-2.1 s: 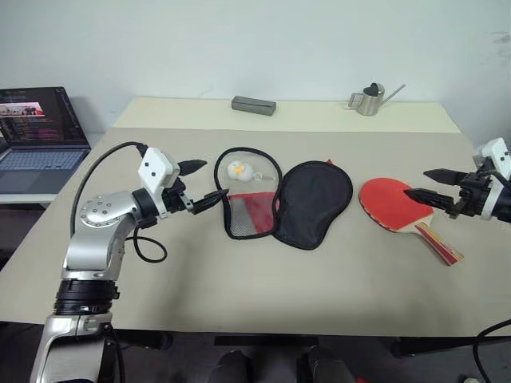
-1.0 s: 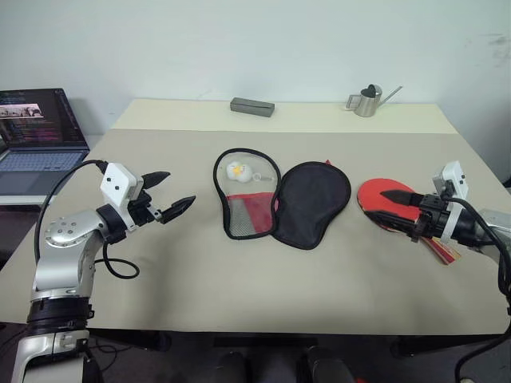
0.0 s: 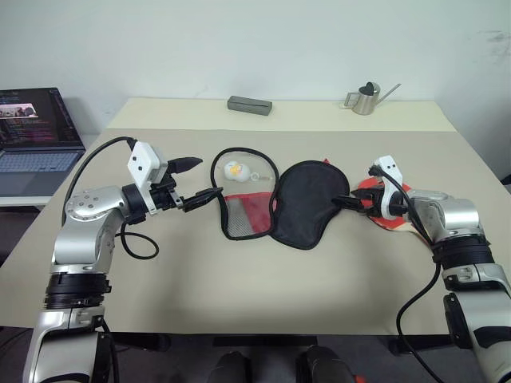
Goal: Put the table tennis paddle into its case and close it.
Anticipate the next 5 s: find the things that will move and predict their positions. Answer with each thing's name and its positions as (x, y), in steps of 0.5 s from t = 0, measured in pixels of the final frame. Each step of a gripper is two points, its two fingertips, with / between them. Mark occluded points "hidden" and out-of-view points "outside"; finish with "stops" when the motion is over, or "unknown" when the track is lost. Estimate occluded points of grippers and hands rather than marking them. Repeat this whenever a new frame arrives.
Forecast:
left gripper: (203, 160)/(224, 188) (208, 160)/(228, 188) (212, 160)/(232, 188) (213, 160)/(232, 189) (213, 161)/(232, 190) (214, 162)/(233, 191) (215, 162)/(234, 192) (216, 163)/(236, 192) (224, 164)/(241, 194) (245, 171)/(257, 203) (273, 182)/(278, 217)
right gripper: (350, 192)/(331, 200) (343, 202)/(328, 207) (334, 207)/(325, 207) (334, 199)/(329, 198) (335, 191)/(332, 189) (337, 186)/(335, 186) (340, 181)/(338, 184) (342, 176)/(341, 183) (361, 156)/(356, 171) (392, 164)/(376, 183) (423, 197)/(401, 211)

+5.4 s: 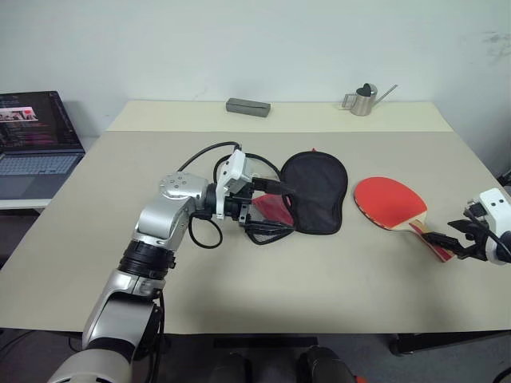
red table tennis paddle: (400, 212) (400, 213) (401, 213) (389, 208) (358, 193) (327, 177) (309, 178) (310, 179) (311, 180) stops
left gripper: (296, 191)/(295, 229) (299, 193)/(298, 230) (299, 194)/(298, 232) (289, 192)/(290, 229) (268, 186)/(273, 221) (247, 179)/(255, 212) (236, 175)/(245, 208) (232, 173)/(242, 206) stops
right gripper: (447, 223)/(421, 235) (438, 226)/(416, 236) (433, 232)/(416, 240) (417, 229)/(403, 235) (380, 213)/(368, 220) (344, 198)/(333, 204) (324, 199)/(314, 204) (322, 200)/(314, 205) stops

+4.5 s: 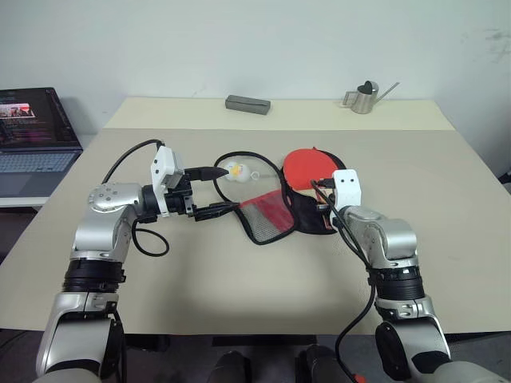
red and black paddle case: (283, 195) (283, 195) (283, 195) (283, 195) (283, 195) (283, 195) (283, 195) (283, 195) (283, 195) (291, 186) (293, 184)
left gripper: (229, 172)/(240, 204) (230, 172)/(241, 204) (230, 172)/(240, 204) (230, 172)/(240, 204) (224, 174)/(237, 204) (205, 181)/(218, 204) (185, 195)/(192, 204) (205, 198)/(208, 200) (220, 192)/(222, 195) (222, 193)/(224, 195) (239, 194)/(240, 196)
right gripper: (323, 201)/(315, 207) (324, 201)/(316, 208) (326, 200)/(315, 207) (328, 184)/(303, 192) (334, 176)/(307, 191) (337, 173)/(315, 194) (335, 169)/(319, 197) (343, 171)/(331, 203) (360, 173)/(347, 205) (368, 168)/(354, 200) (390, 164)/(372, 195)

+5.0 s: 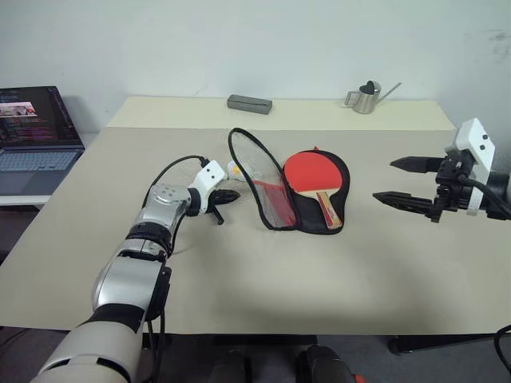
red and black paddle case: (293, 184) (289, 188) (304, 188) (313, 187) (321, 189) (315, 188) stops
left gripper: (239, 194)/(240, 196) (252, 182)/(253, 185) (273, 169)/(275, 172) (279, 156)/(281, 159) (320, 162)/(323, 165) (319, 160)/(320, 164) (272, 161)/(273, 164) (266, 163)/(267, 165) (247, 176)/(248, 178) (241, 177)/(241, 179) (234, 178)/(235, 180)
right gripper: (390, 164)/(372, 195) (418, 156)/(397, 186) (423, 160)/(402, 191) (434, 160)/(410, 191) (441, 169)/(415, 201) (423, 159)/(398, 187) (385, 159)/(361, 178) (362, 169)/(340, 184) (355, 177)/(334, 185) (347, 183)/(330, 188) (339, 190)/(327, 190)

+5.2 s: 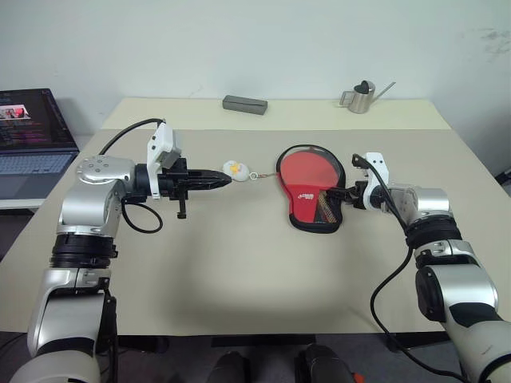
red table tennis paddle: (312, 184) (311, 184) (310, 194) (312, 210) (317, 229) (316, 239) (314, 244) (314, 247) stops
red and black paddle case: (312, 188) (312, 188) (311, 199) (313, 217) (318, 237) (317, 247) (315, 253) (315, 256) stops
white duck zipper charm: (237, 171) (237, 171) (238, 170) (245, 173) (256, 181) (260, 186) (261, 189) (262, 191) stops
left gripper: (232, 178)/(232, 180) (232, 180)/(232, 182) (235, 201)/(236, 204) (235, 224)/(235, 227) (230, 237)/(231, 239) (230, 240)/(231, 243) (230, 244)/(231, 246) (229, 246)/(230, 249) (228, 249)/(228, 252) (230, 246)/(230, 248) (231, 240)/(232, 243)
right gripper: (335, 192)/(326, 191) (332, 196)/(326, 194) (331, 207)/(327, 205) (333, 225)/(329, 223) (338, 245)/(335, 244) (338, 257)/(335, 255) (336, 262)/(333, 261) (335, 266)/(332, 264) (335, 269)/(331, 267) (343, 251)/(335, 259) (353, 228)/(339, 249)

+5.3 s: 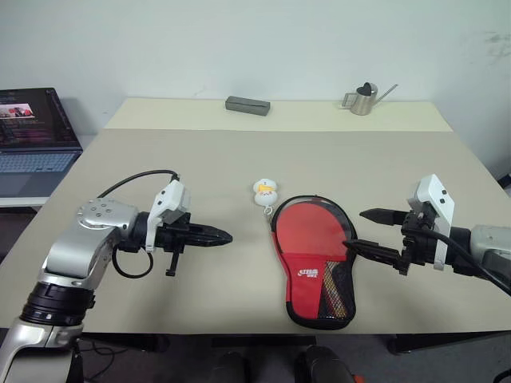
left gripper: (232, 237)/(233, 239) (222, 213)/(222, 216) (213, 191)/(214, 194) (215, 192)/(216, 195) (229, 198)/(231, 200) (241, 181)/(258, 190) (252, 179)/(275, 188) (256, 184)/(278, 192) (261, 190)/(281, 199) (266, 194)/(280, 201) (270, 197)/(279, 203)
right gripper: (359, 214)/(342, 243) (332, 207)/(319, 239) (305, 205)/(294, 236) (304, 223)/(293, 251) (306, 223)/(295, 251) (305, 223)/(294, 251) (304, 223)/(293, 251) (302, 222)/(290, 250) (301, 222)/(290, 250) (303, 224)/(291, 250) (305, 225)/(292, 251)

